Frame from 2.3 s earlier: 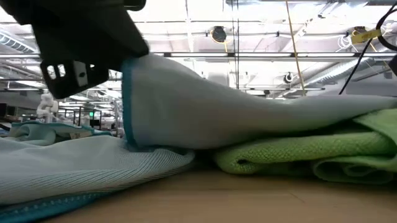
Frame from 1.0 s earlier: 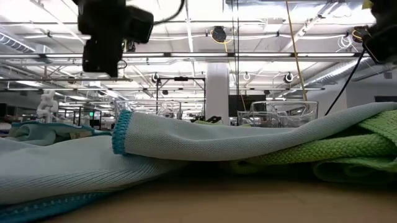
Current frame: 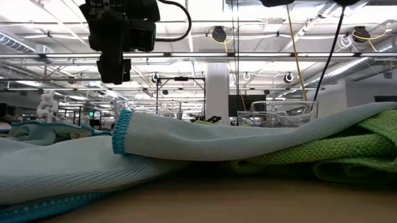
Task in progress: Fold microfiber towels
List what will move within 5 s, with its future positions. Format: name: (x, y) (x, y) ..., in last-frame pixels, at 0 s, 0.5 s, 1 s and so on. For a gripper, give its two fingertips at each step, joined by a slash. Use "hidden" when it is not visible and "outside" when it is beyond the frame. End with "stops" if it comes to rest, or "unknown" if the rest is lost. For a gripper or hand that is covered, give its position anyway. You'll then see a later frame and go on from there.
light blue towel with teal trim: (248, 136) (248, 136) (248, 137) (247, 138) (245, 138) (243, 138) (243, 138) (243, 138) (244, 137) (246, 132) (246, 125)
robot's left gripper: (116, 82)/(114, 64) (110, 81)/(106, 62) (108, 82)/(104, 64) (113, 82)/(109, 64) (111, 83)/(108, 66) (102, 81)/(104, 64) (81, 77)/(84, 58) (77, 76)/(81, 56) (78, 77)/(82, 57) (77, 73)/(80, 52) outside
robot's right gripper: outside (107, 19)/(132, 62) (147, 103)/(184, 146) (135, 98)/(160, 133) outside/(228, 13) outside/(203, 18) (244, 97)/(214, 106) (223, 130)/(199, 117) (211, 165)/(194, 148) (211, 173)/(211, 172) (196, 78)/(196, 78)

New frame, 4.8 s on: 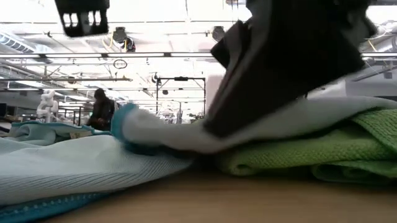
light blue towel with teal trim: (248, 129) (243, 119) (238, 110) (234, 104) (234, 103) (235, 102) (240, 101) (241, 101) (241, 102) (240, 102) (243, 99)
robot's left gripper: (98, 5)/outside outside (154, 66)/(118, 48) (153, 94)/(139, 85) (128, 102)/(127, 102) (129, 101)/(129, 101) (142, 90)/(142, 90) (144, 89)/(144, 89) (144, 89)/(144, 89) (150, 92)/(150, 91) (97, 106)/(72, 100)
robot's right gripper: (207, 130)/(207, 130) (192, 54)/(192, 55) (180, 61)/(180, 61) (185, 65)/(185, 65) (186, 65)/(186, 65) (190, 54)/(194, 66) (149, 19)/(162, 45) (144, 43)/(150, 55) (156, 67)/(161, 76) (158, 73)/(158, 74) (167, 43)/(167, 43)

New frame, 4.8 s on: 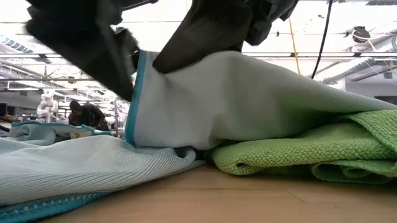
light blue towel with teal trim: (239, 102) (249, 94) (258, 86) (264, 83) (264, 86) (263, 88) (262, 91) (261, 93) (261, 83) (250, 67) (195, 59)
green microfiber towel: (313, 148) (313, 148) (312, 148) (311, 148) (311, 148) (311, 148) (311, 148) (311, 148) (310, 148) (308, 148) (304, 148)
robot's left gripper: (128, 99)/(120, 94) (105, 119)/(70, 126) (155, 102)/(136, 110) (181, 102)/(166, 106) (177, 124)/(164, 133) (181, 119)/(178, 122) (168, 136)/(165, 140) (153, 150)/(152, 154) (156, 136)/(156, 136) (140, 38)/(140, 38) outside
robot's right gripper: (159, 69)/(159, 69) (192, 18)/(192, 18) outside (215, 15)/(215, 15) (208, 27)/(208, 27) (205, 31)/(205, 31) (202, 39)/(202, 39) (203, 43)/(203, 43) (204, 41)/(204, 41) outside outside

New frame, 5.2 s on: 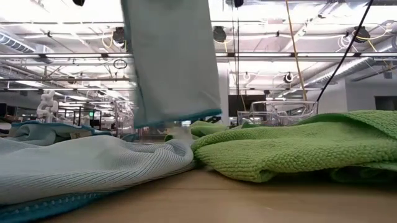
light blue towel with teal trim: (174, 56) (181, 58) (188, 61) (199, 62) (216, 61) (228, 63) (234, 67) (242, 74) (238, 88) (234, 104) (236, 113)
green microfiber towel: (303, 148) (303, 148) (303, 148) (303, 148) (303, 148) (304, 150) (305, 151) (307, 154) (308, 158) stops
robot's left gripper: outside outside outside outside outside outside outside outside (91, 9)/(91, 9) (124, 53)/(124, 53) (137, 74)/(136, 74)
robot's right gripper: outside outside outside outside outside outside outside outside (283, 8)/(283, 8) (277, 53)/(277, 53) (278, 82)/(278, 82)

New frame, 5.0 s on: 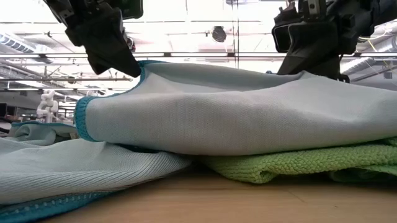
light blue towel with teal trim: (236, 113) (237, 116) (236, 124) stops
robot's left gripper: (137, 74)/(136, 74) (142, 79)/(142, 75) (137, 86)/(142, 66) (131, 80)/(133, 67) (151, 76)/(152, 65) (151, 84)/(158, 64) (176, 62)/(188, 34) (186, 65)/(197, 42) (192, 92)/(198, 76) (189, 111)/(190, 105) (182, 118)/(188, 111)
robot's right gripper: (278, 82)/(278, 82) (274, 82)/(277, 88) (287, 94)/(293, 103) (275, 51)/(280, 61) (257, 5)/(260, 18) (264, 4)/(264, 18) outside/(288, 15) outside/(274, 12) outside outside (223, 93)/(223, 93)

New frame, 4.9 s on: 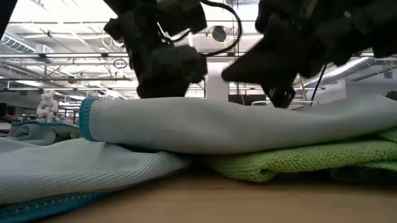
light blue towel with teal trim: (236, 125) (238, 131) (240, 137) (242, 141) (239, 138) (244, 142) (244, 142) (244, 142) (244, 142) (245, 140) (250, 138)
green microfiber towel: (309, 157) (314, 159) (320, 160) (324, 161) (319, 158) (326, 160) stops
ribbed light blue towel: (81, 172) (81, 172) (81, 172) (81, 172) (81, 172) (81, 172) (81, 172) (81, 172) (80, 173) (76, 173) (72, 171)
robot's left gripper: (178, 138)/(183, 133) (194, 66)/(199, 48) (200, 162)/(206, 145) (222, 78)/(229, 59) (193, 162)/(198, 154) (188, 108)/(194, 92) (151, 71)/(172, 45) (81, 44)/(137, 20) (44, 130)/(135, 93) (100, 173)/(183, 119) (120, 169)/(167, 137)
robot's right gripper: (222, 79)/(222, 79) (213, 117)/(213, 117) (227, 149)/(227, 149) (224, 57)/(224, 57) (253, 143)/(253, 143) (259, 80)/(259, 80) (281, 2)/(281, 2) (327, 28)/(327, 28) (350, 30)/(350, 30) (352, 39)/(352, 39) (330, 34)/(330, 34)

